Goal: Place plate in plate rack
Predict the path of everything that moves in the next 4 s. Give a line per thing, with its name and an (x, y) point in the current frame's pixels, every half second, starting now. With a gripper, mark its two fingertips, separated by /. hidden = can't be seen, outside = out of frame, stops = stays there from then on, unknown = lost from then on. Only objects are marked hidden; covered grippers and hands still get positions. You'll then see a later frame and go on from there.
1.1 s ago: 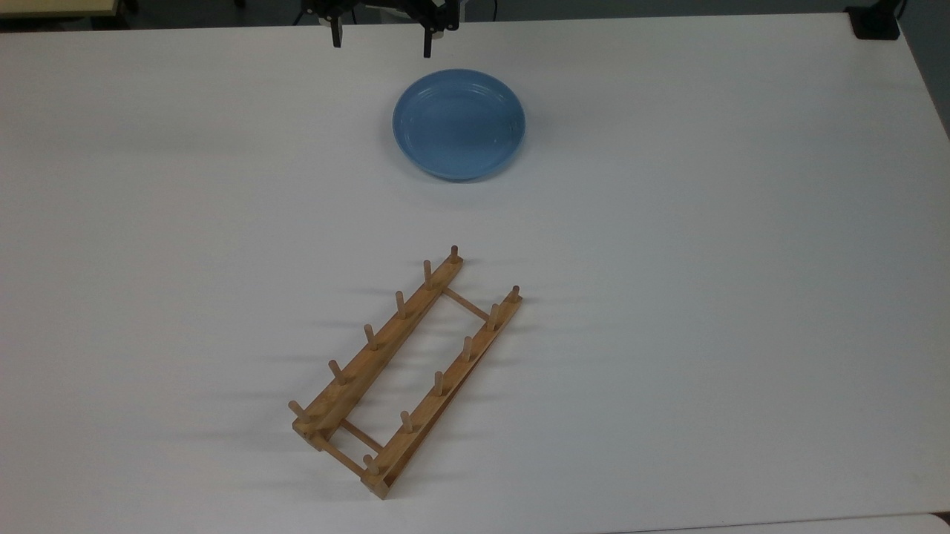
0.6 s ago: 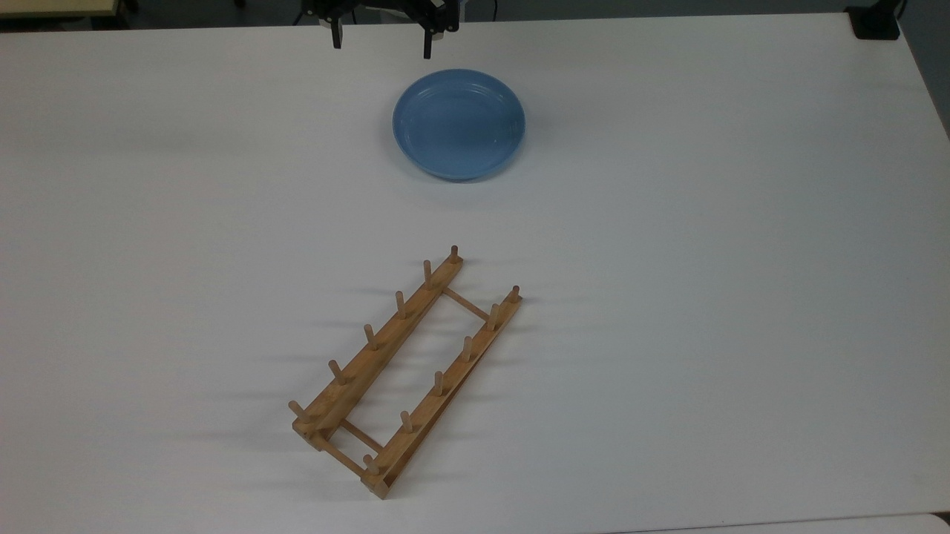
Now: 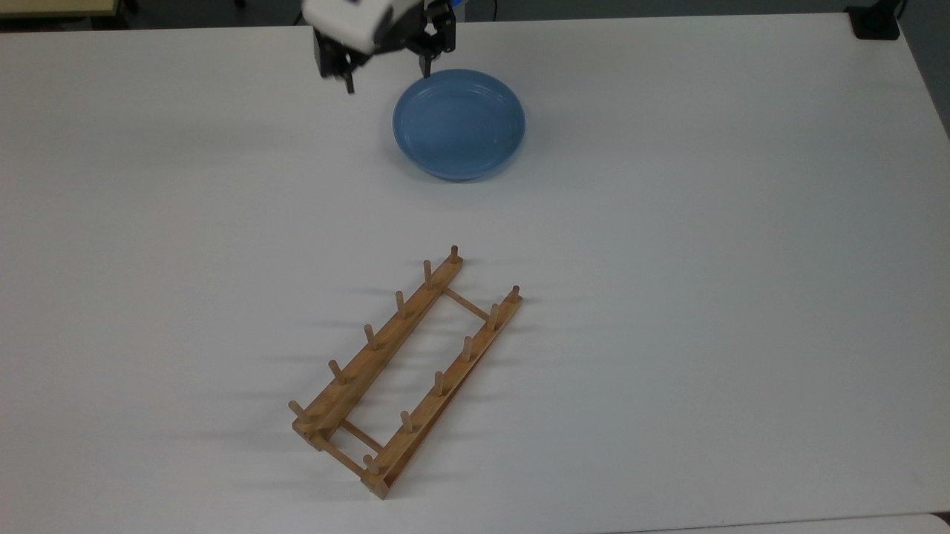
blue plate: (459, 125) (459, 125) (459, 125) (458, 137) (450, 194) (433, 279) (400, 317) (395, 329) (408, 337)
black robot gripper: (350, 93)/(426, 77) (377, 140)/(435, 107) (394, 154)/(446, 119) (401, 145)/(410, 140) (369, 181)/(381, 175) (332, 235)/(345, 227) (306, 272)/(321, 265) (307, 284)/(322, 276) (314, 280)/(364, 286)

